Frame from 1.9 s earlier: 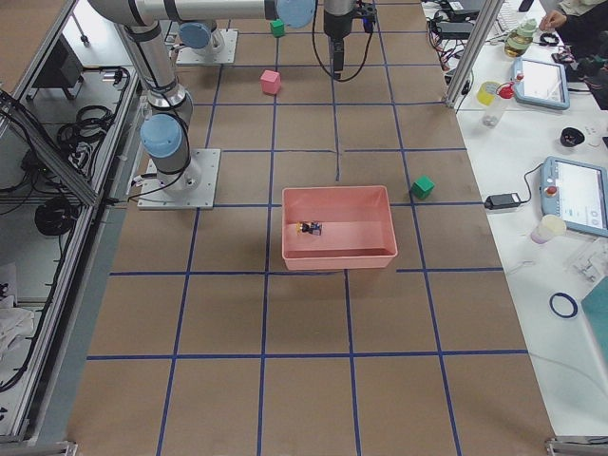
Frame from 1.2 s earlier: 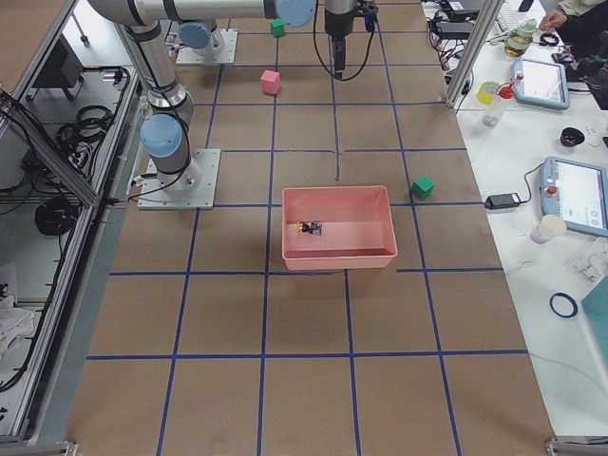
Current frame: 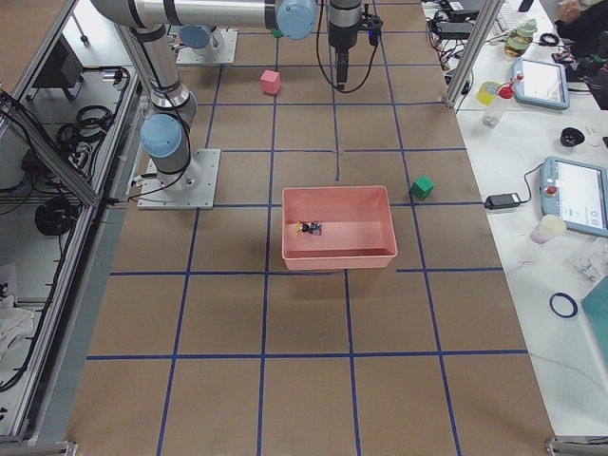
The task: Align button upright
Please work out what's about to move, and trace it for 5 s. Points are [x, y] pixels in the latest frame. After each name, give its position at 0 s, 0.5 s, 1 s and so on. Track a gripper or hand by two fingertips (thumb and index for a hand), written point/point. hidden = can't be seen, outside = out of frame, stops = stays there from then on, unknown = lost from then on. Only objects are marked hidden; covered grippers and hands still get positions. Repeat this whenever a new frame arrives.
yellow-capped push button: [310, 228] [310, 228] [310, 228] [310, 228] [310, 228] [310, 228] [310, 228] [311, 229] [314, 230] [317, 228] [324, 217]
left gripper: [341, 90]/[341, 85] [346, 141]/[346, 134] [351, 192]/[351, 184] [344, 211]/[344, 203] [335, 223]/[335, 214] [327, 234]/[327, 226] [321, 238]/[321, 228] [321, 238]/[321, 229] [324, 237]/[324, 229] [328, 234]/[328, 227] [334, 222]/[334, 215]
person's hand: [562, 19]/[558, 16] outside outside outside outside [534, 17]/[526, 14] [540, 19]/[534, 15] stops

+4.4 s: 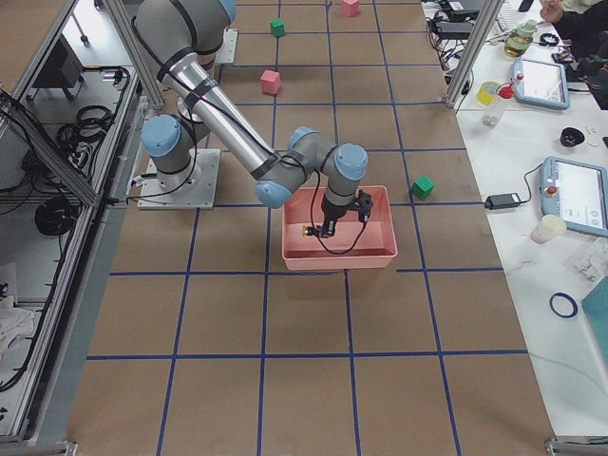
yellow-capped push button: [315, 231] [323, 219] [330, 208] [337, 197] [348, 164] [358, 130] [365, 104] [363, 100] [361, 95] [358, 94] [355, 95]
left gripper: [326, 237]/[326, 230] [333, 225]/[333, 218] [340, 213]/[340, 207] [347, 201]/[347, 195] [357, 167]/[357, 162] [367, 133]/[367, 128] [374, 107]/[374, 102] [371, 103]/[371, 98] [369, 98]/[369, 93] stops
person's hand: [546, 18]/[541, 13] [543, 17]/[537, 12] [539, 16]/[533, 11] [536, 15]/[528, 9] [538, 20]/[531, 16] [540, 25]/[533, 23] [542, 29]/[535, 29] [543, 31]/[537, 32] [545, 33]/[539, 35] stops

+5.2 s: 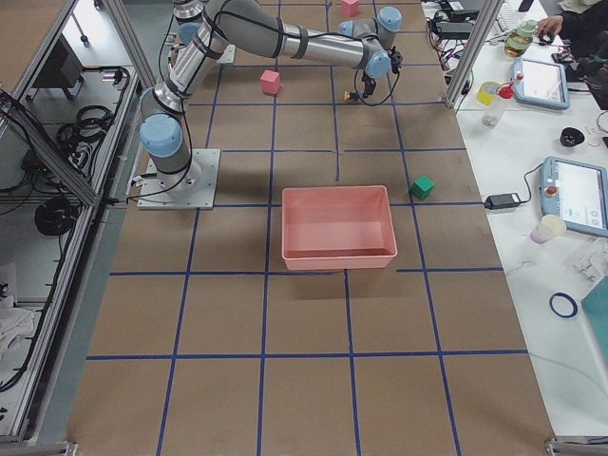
left gripper: [364, 99]/[364, 92] [366, 93]/[366, 87] [369, 103]/[369, 97] [374, 111]/[374, 105] [381, 112]/[381, 106] [386, 111]/[386, 105] [389, 106]/[389, 101] [388, 102]/[388, 96] [386, 98]/[386, 92] [380, 95]/[380, 90] [373, 93]/[373, 87]
right gripper: outside outside outside outside outside [345, 67]/[345, 62] [348, 92]/[348, 86] [347, 96]/[347, 90] [347, 100]/[347, 93] stops

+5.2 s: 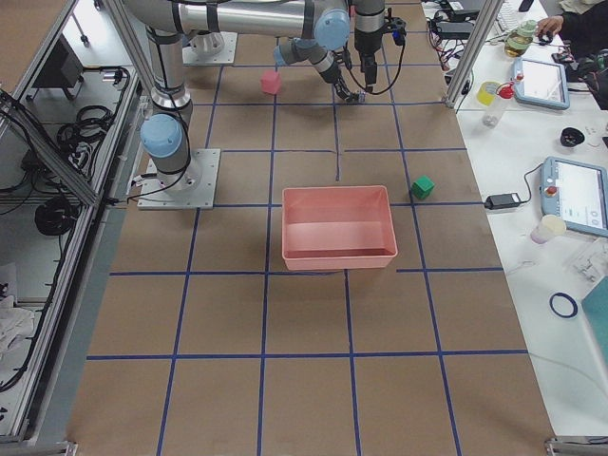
yellow-capped push button: [355, 97] [353, 91] [351, 85] [346, 69] hidden hidden hidden hidden hidden hidden hidden
right gripper: [350, 99]/[350, 95] [348, 94]/[348, 90] [346, 88]/[346, 83] [343, 72]/[343, 69] [341, 61]/[341, 57] [339, 49]/[339, 45] [337, 41]/[337, 37] [335, 36]/[335, 32] stops

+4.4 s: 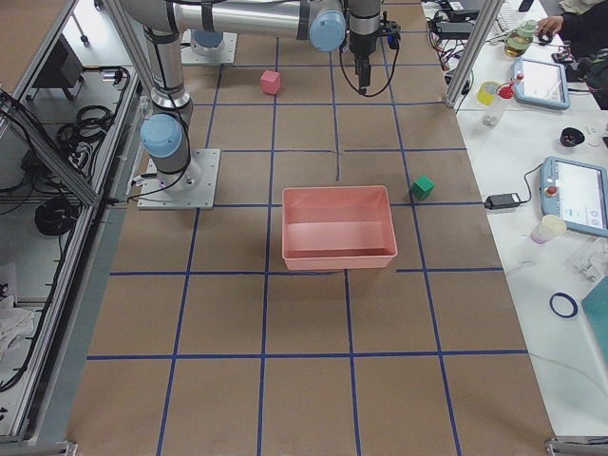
left gripper: [363, 94]/[363, 88] [362, 94]/[362, 88] [362, 93]/[362, 87] [359, 92]/[359, 86] [355, 91]/[355, 85] [352, 89]/[352, 83] [349, 88]/[349, 82] stops
right gripper: [334, 34]/[334, 30] [335, 35]/[335, 31] [335, 36]/[335, 32] [337, 38]/[337, 34] [340, 40]/[340, 36] [344, 40]/[344, 37] [347, 40]/[347, 36] [349, 40]/[349, 36] [350, 41]/[350, 37] [351, 42]/[351, 39] [353, 45]/[353, 42]

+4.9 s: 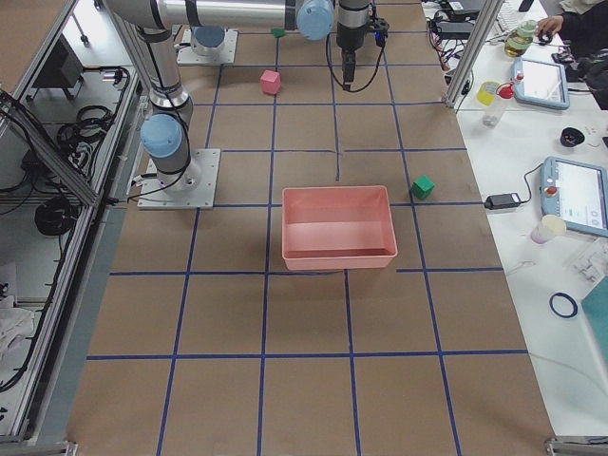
right gripper: [352, 44]/[352, 40] [355, 55]/[355, 51] [357, 66]/[358, 62] [358, 74]/[360, 70] [357, 75]/[360, 71] [357, 73]/[361, 69] [360, 65]/[363, 61] [363, 57]/[366, 53] [361, 49]/[365, 45] [358, 39]/[361, 36] [355, 33]/[358, 29]

